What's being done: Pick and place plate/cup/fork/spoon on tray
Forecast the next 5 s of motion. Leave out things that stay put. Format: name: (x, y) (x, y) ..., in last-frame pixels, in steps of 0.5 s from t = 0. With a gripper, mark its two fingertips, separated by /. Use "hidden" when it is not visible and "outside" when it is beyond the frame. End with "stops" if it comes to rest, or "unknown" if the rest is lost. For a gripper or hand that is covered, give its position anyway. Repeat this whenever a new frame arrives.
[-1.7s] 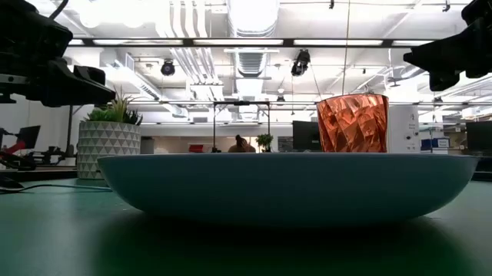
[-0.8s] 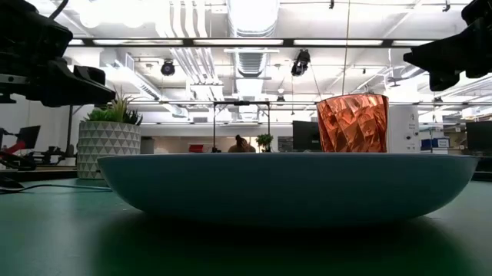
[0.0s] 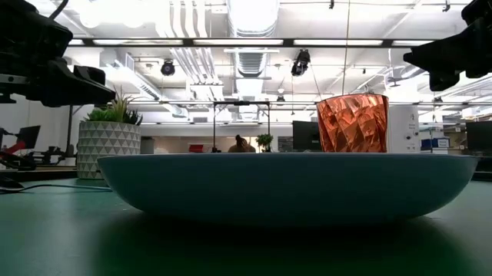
copper faceted cup: (353, 144) (353, 144) (353, 144) (353, 144) (353, 144) (353, 144) (353, 144) (353, 144) (353, 144) (350, 144) (344, 119)
left gripper: (115, 96)/(111, 96) (118, 64)/(114, 63) (122, 32)/(118, 31) outside outside outside (331, 13)/(327, 12) (356, 51)/(352, 50) (364, 87)/(361, 86) (356, 101)/(357, 98) (352, 74)/(352, 72)

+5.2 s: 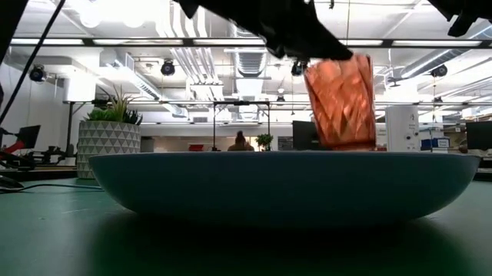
copper faceted cup: (341, 103) (257, 99) (196, 126) (190, 134) (183, 143) (178, 147) (179, 150) stops
left gripper: (351, 56)/(351, 54) (268, 71)/(269, 70) (208, 106)/(210, 104) (202, 115)/(203, 113) (195, 123)/(197, 122) (191, 128)/(194, 126) (193, 129)/(194, 126) (194, 113)/(194, 111) (196, 84)/(197, 82) (200, 49)/(202, 46) (184, 54)/(187, 50)

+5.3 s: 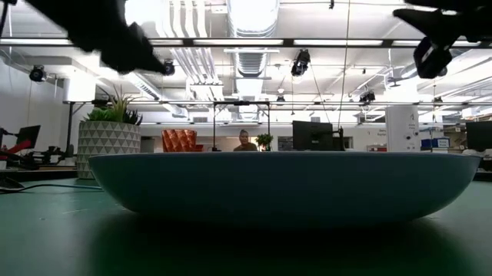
light blue plate: (284, 189) (284, 189) (284, 189) (284, 189) (284, 189) (284, 189) (284, 189) (275, 192) (253, 153) (236, 115) (238, 153)
left gripper: (167, 72)/(170, 69) (160, 97)/(165, 92) (161, 95)/(166, 90) (162, 94)/(167, 88) (172, 72)/(176, 67) outside outside outside outside outside outside
right gripper: (393, 13)/(404, 1) (351, 21)/(354, 8) (340, 61)/(341, 48) (330, 100)/(327, 88) (322, 131)/(318, 124) (314, 153)/(310, 145) (309, 173)/(306, 164) (302, 170)/(303, 170) (285, 131)/(288, 138) (270, 110)/(274, 114) (270, 147)/(273, 151)

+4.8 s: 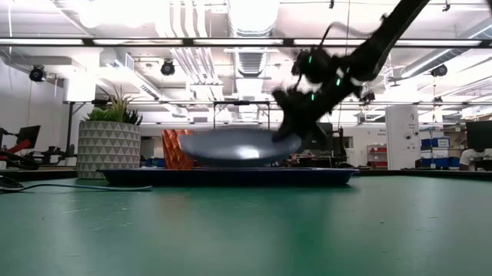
light blue plate: (239, 147) (236, 162) (235, 168) stops
right gripper: (272, 140)/(275, 144) (266, 158)/(269, 161) (262, 152)/(266, 157) (261, 109)/(267, 118) (285, 98)/(284, 94) (303, 72)/(303, 66) (318, 54)/(319, 49) (330, 43)/(331, 38) (331, 44)/(333, 38) stops

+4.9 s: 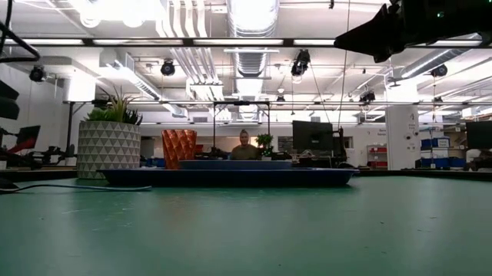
silver fork: hidden hidden hidden hidden (51, 80) (104, 99) (145, 129) (154, 152) (154, 161) hidden hidden
left gripper: outside outside outside outside (74, 79)/(79, 77) (120, 97)/(126, 96) (153, 129)/(158, 129) (155, 152)/(161, 152) (155, 160)/(159, 160) (151, 163)/(160, 162) (152, 133)/(161, 131)
right gripper: (334, 46)/(336, 40) (334, 46)/(336, 40) (334, 46)/(336, 40) (334, 46)/(336, 40) (334, 45)/(336, 39) (337, 50)/(339, 45) (350, 52)/(352, 46) (357, 51)/(361, 44) (357, 53)/(361, 46) (358, 54)/(361, 49) (357, 62)/(359, 56)

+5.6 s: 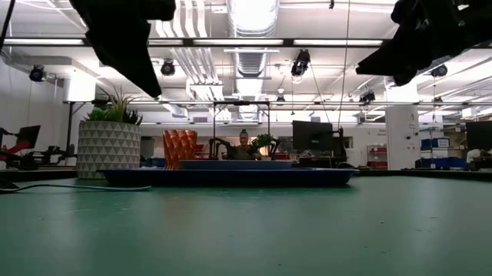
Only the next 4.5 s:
left gripper: (155, 98)/(161, 94) (161, 95)/(167, 91) (155, 96)/(162, 90) (154, 55)/(160, 50) (150, 31)/(156, 27) (143, 34)/(149, 30) outside outside outside outside
right gripper: (356, 72)/(358, 65) (336, 81)/(337, 72) (300, 64)/(300, 56) (249, 58)/(247, 49) (193, 54)/(190, 44) (130, 58)/(122, 46) (68, 83)/(57, 70) (29, 131)/(23, 118) (28, 181)/(20, 171) (50, 192)/(44, 185)

